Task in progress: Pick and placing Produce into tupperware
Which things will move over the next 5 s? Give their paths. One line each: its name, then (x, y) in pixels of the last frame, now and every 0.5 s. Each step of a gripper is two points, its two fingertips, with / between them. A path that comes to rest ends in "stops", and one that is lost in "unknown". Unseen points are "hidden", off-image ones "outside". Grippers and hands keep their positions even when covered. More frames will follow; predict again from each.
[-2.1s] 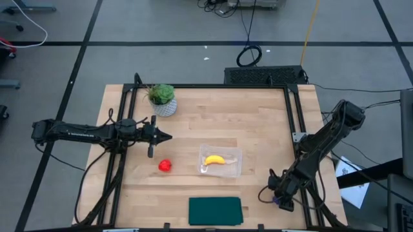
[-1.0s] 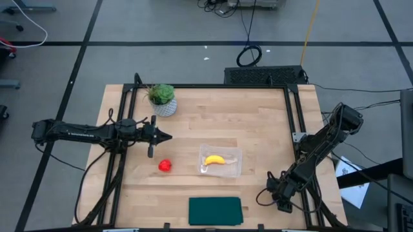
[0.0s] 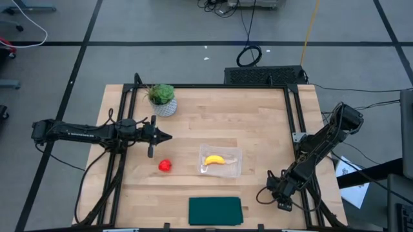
purple toy grapes: hidden hidden hidden hidden (268, 188) (263, 182) (260, 173) (261, 167) (260, 166) (259, 159) (258, 152)
robot's right gripper: (281, 205)/(282, 194) (281, 205)/(282, 197) (278, 204)/(279, 195) (276, 203)/(277, 194) (269, 195)/(267, 187) (264, 189)/(262, 180) (262, 180)/(257, 170) (261, 174)/(257, 164) (262, 173)/(256, 162) (262, 163)/(258, 152) (256, 154)/(254, 144)

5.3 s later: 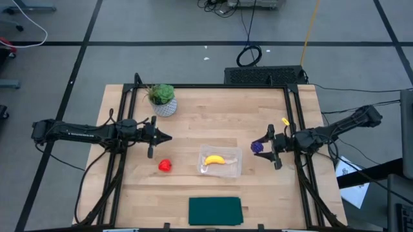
purple toy grapes: (257, 147) (255, 147) (253, 148) (248, 150) (244, 152) (242, 150) (241, 148) (237, 150) (235, 149) (234, 148) (228, 151)
robot's right gripper: (255, 152)/(253, 142) (255, 152)/(253, 142) (251, 152)/(250, 142) (245, 155)/(244, 144) (241, 157)/(240, 147) (240, 156)/(239, 146) (239, 153)/(238, 143) (236, 156)/(235, 146) (234, 154)/(234, 144) (233, 153)/(233, 144) (228, 156)/(228, 147)

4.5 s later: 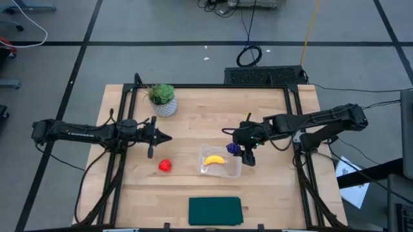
purple toy grapes: (234, 148) (228, 151) (225, 155) (226, 157) (226, 157) (226, 158) (227, 159) (228, 161) hidden hidden (225, 161)
robot's right gripper: (233, 153)/(233, 144) (228, 156)/(228, 147) (226, 160)/(227, 151) (227, 161)/(227, 152) (226, 162)/(227, 153) (227, 162)/(228, 153) (228, 163)/(229, 154) (230, 164)/(231, 155) (230, 166)/(228, 157) (230, 167)/(228, 158) (227, 165)/(226, 156)

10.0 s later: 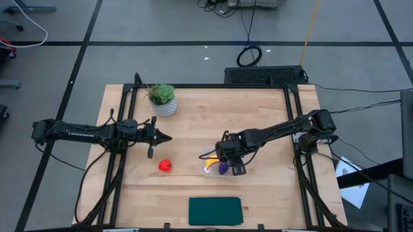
robot's right gripper: (229, 161)/(228, 155) (228, 162)/(227, 158) (228, 162)/(228, 161) (227, 154)/(227, 154) (226, 150)/(226, 150) (223, 148)/(223, 148) (221, 150)/(221, 150) (228, 132)/(228, 132) (238, 127)/(238, 127) (243, 129)/(243, 129) (243, 134)/(243, 134)

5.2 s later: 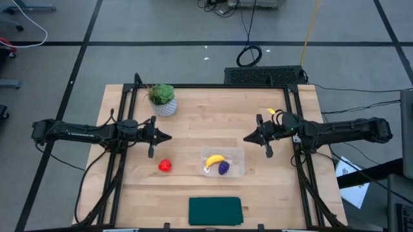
robot's right gripper: (244, 137)/(244, 137) (244, 134)/(244, 134) (251, 134)/(251, 134) (251, 129)/(251, 129) (250, 129)/(250, 129) (252, 132)/(252, 132) stops

